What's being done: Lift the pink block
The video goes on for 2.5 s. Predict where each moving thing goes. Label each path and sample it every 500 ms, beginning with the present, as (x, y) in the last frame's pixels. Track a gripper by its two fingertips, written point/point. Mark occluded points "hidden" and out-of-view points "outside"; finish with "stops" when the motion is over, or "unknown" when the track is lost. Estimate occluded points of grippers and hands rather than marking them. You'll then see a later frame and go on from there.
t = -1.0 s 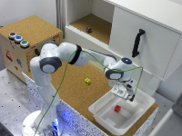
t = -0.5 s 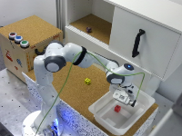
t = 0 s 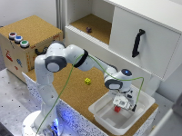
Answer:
pinkish-red block: (117, 109) (118, 108) (118, 108) hidden (117, 87) (108, 80)
gripper: (127, 107)/(116, 103) (126, 109)/(116, 105) (123, 108)/(118, 106) (124, 103)/(120, 101) (119, 87)/(116, 85) (110, 80)/(107, 77)

